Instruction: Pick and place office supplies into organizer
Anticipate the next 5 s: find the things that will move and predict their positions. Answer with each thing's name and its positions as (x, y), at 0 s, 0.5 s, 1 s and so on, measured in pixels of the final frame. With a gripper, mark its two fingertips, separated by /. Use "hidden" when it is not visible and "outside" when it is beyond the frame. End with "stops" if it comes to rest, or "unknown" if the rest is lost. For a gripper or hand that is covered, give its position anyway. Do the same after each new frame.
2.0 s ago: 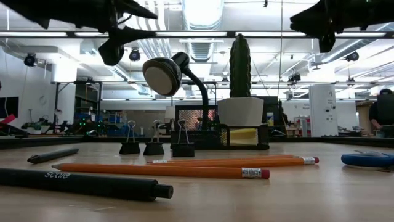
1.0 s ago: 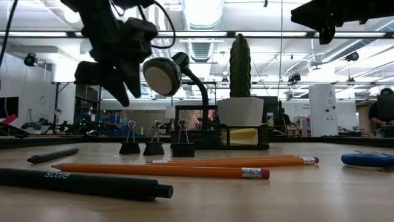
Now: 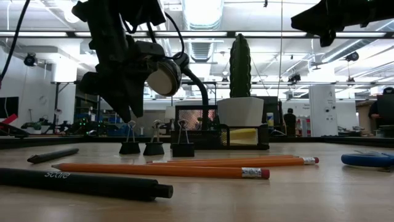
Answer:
black binder clip: (130, 142) (130, 142) (130, 142) (130, 142) (130, 142) (139, 134) (155, 119) (174, 104) (187, 103) (192, 117) (192, 128)
robot's left gripper: (129, 118)/(139, 114) (127, 126)/(137, 123) (127, 133)/(137, 131) (128, 135)/(138, 132) (134, 133)/(135, 133) (136, 127)/(137, 127) (158, 110)/(158, 110) (181, 92)/(181, 92) (192, 88)/(192, 88) (193, 108)/(193, 108) (187, 119)/(187, 119)

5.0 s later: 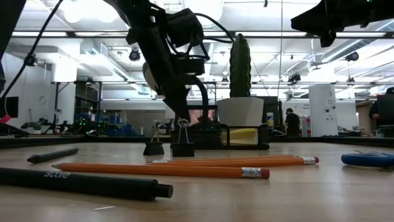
black binder clip: (191, 128) (191, 131) (192, 136) stops
robot's left gripper: (187, 119)/(187, 119) (186, 120)/(186, 120) (186, 121)/(186, 121) (185, 120)/(187, 121) (194, 109)/(197, 109) (186, 99)/(192, 94) (159, 103)/(166, 98) (158, 104)/(166, 99) (159, 103)/(167, 99) (152, 112)/(160, 109) (155, 115)/(163, 112)

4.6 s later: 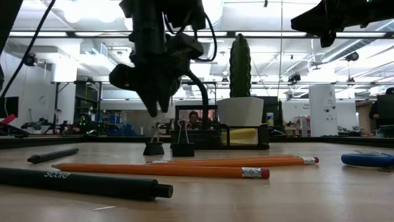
black binder clip: (155, 142) (155, 142) (155, 142) (155, 142) (155, 142) (154, 142) (150, 142) (152, 136) (164, 122) (184, 106) (203, 103)
robot's left gripper: (156, 112)/(164, 109) (155, 116)/(162, 113) (151, 125)/(159, 122) (153, 131)/(161, 129) (153, 132)/(161, 130) (154, 133)/(158, 132) (148, 138)/(148, 138) (148, 133)/(148, 133) (164, 115)/(164, 115) (184, 99)/(184, 99) (201, 101)/(201, 101)

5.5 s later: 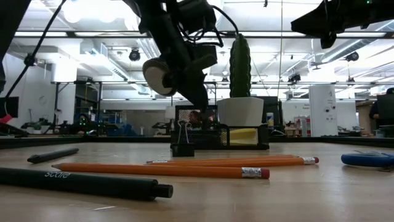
black binder clip: (206, 113) (205, 125) (206, 127) (208, 133) (209, 136) stops
robot's left gripper: (203, 107)/(203, 107) (202, 118)/(202, 118) (202, 119)/(202, 119) (200, 120)/(202, 120) (201, 107)/(203, 107) (204, 87)/(205, 82) (191, 103)/(194, 90) (177, 126)/(180, 118) (176, 140)/(179, 135) (180, 137)/(184, 131) (181, 135)/(183, 133)

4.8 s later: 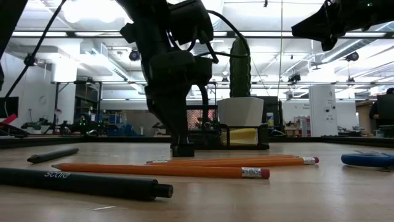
black binder clip: (183, 144) (183, 134) (183, 125) (182, 116) (181, 109) (187, 107) (183, 118) (183, 123) (183, 127) (183, 133) (183, 133)
robot's left gripper: (181, 136)/(183, 132) (182, 134)/(182, 134) (185, 123)/(185, 123) (183, 101)/(183, 101) (180, 103)/(180, 103) (187, 101)/(187, 101) (181, 113)/(181, 113) (183, 116)/(183, 116) (182, 120)/(182, 120) (182, 124)/(182, 124) (183, 123)/(183, 124)

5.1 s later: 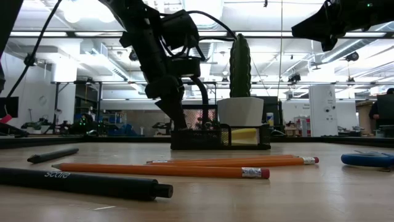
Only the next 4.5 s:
robot's left gripper: (184, 123)/(183, 124) (180, 120)/(179, 122) (182, 108)/(181, 110) (169, 103)/(166, 103) (133, 99)/(135, 95) (84, 98)/(100, 96) (62, 113)/(83, 115) (75, 128)/(99, 129) (58, 149)/(83, 149) (53, 153)/(78, 153)

